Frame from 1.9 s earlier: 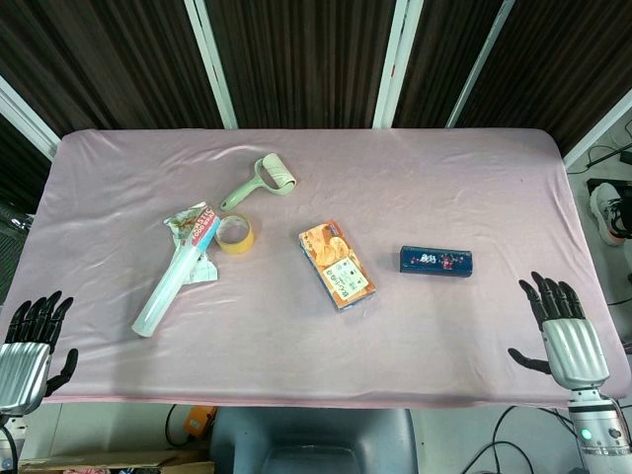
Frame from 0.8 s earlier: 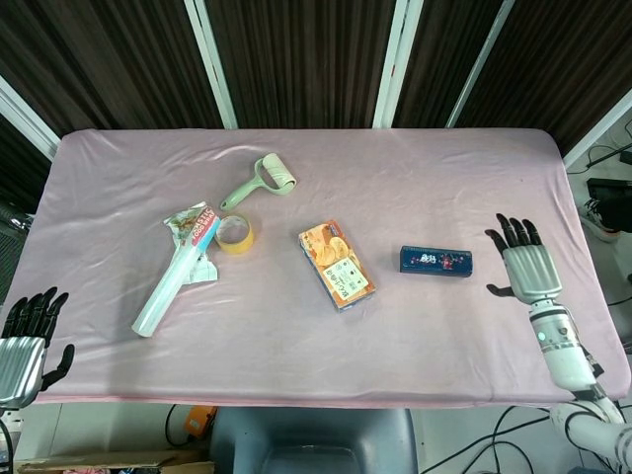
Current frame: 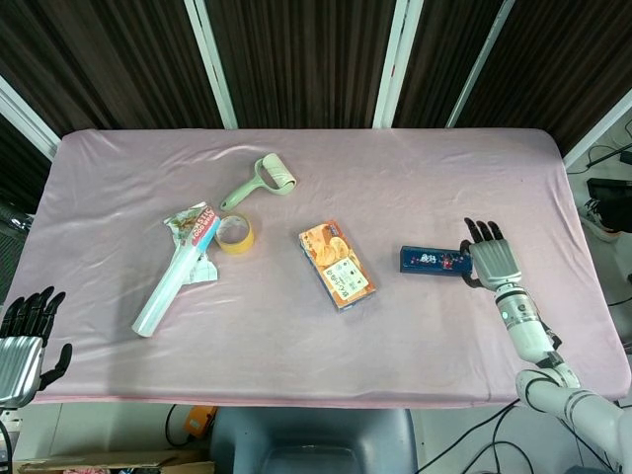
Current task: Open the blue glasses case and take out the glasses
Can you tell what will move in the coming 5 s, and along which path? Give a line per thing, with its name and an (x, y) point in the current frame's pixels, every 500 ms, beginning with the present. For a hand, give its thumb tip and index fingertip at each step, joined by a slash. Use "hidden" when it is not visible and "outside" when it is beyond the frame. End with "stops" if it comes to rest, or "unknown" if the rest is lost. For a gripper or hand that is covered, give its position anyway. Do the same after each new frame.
blue glasses case: (436, 262) (437, 261) (438, 261) (438, 260) (438, 256) (438, 253) (437, 252) (436, 252) (403, 271) (416, 305) (433, 326)
thin-framed glasses: hidden hidden hidden hidden (436, 265) (436, 265) (436, 265) hidden (413, 280) (431, 306) (447, 318)
right robot hand: (463, 274)/(461, 253) (465, 274)/(462, 253) (466, 272)/(464, 253) (470, 270)/(468, 251) (483, 237)/(481, 211) (461, 237)/(458, 206) (438, 269)/(432, 243) (419, 278)/(412, 256) (410, 328)/(389, 295) (449, 364)/(423, 332) (483, 377)/(467, 352)

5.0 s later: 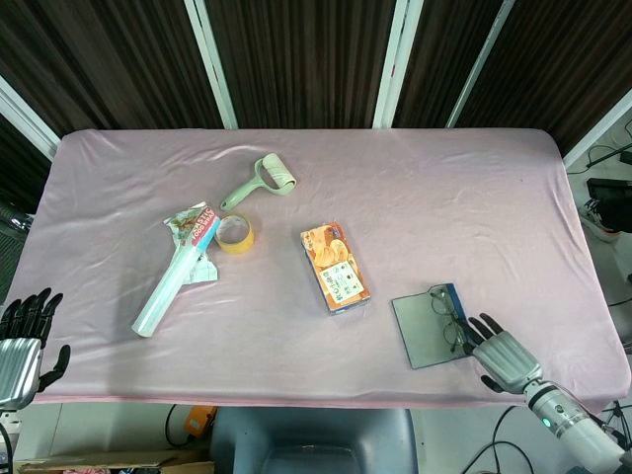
blue glasses case: (433, 326) (459, 329) (467, 324) (467, 324) (467, 324) (467, 324) (467, 324) (455, 311) (432, 293) (417, 284) (427, 271)
thin-framed glasses: (447, 318) (461, 312) (461, 308) (461, 308) (461, 308) (461, 308) (461, 308) (449, 295) (425, 279) (415, 304) (413, 317)
right robot hand: (483, 377)/(467, 352) (508, 345)/(498, 319) (491, 319)/(484, 291) (474, 300)/(469, 282) (468, 299)/(465, 286) (467, 300)/(464, 288) (467, 300)/(464, 288) (456, 288)/(454, 275) (433, 272)/(431, 258) (420, 268)/(416, 253) (432, 255)/(428, 239)

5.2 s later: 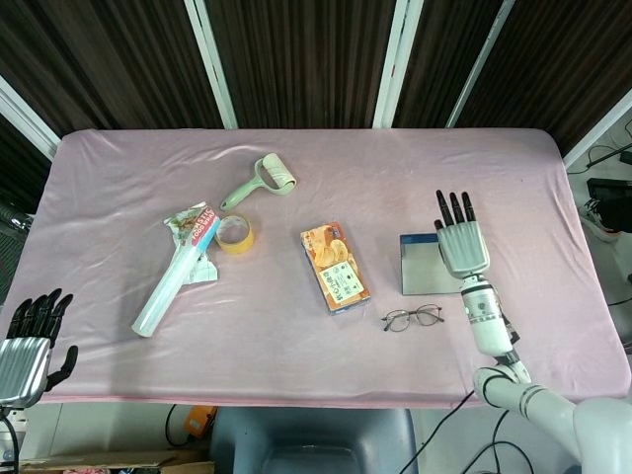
thin-framed glasses: (413, 318) (413, 318) (413, 318) (413, 318) (413, 318) (410, 319) (381, 323) (325, 333) (282, 342) (275, 343) (275, 343)
right robot hand: (441, 248)/(438, 230) (435, 272)/(428, 248) (424, 305)/(411, 276) (423, 319)/(411, 295) (415, 320)/(405, 300) (410, 320)/(402, 303) (380, 324)/(373, 310) (322, 333)/(316, 320) (279, 341)/(273, 329) (318, 336)/(291, 295) (451, 322)/(439, 271)

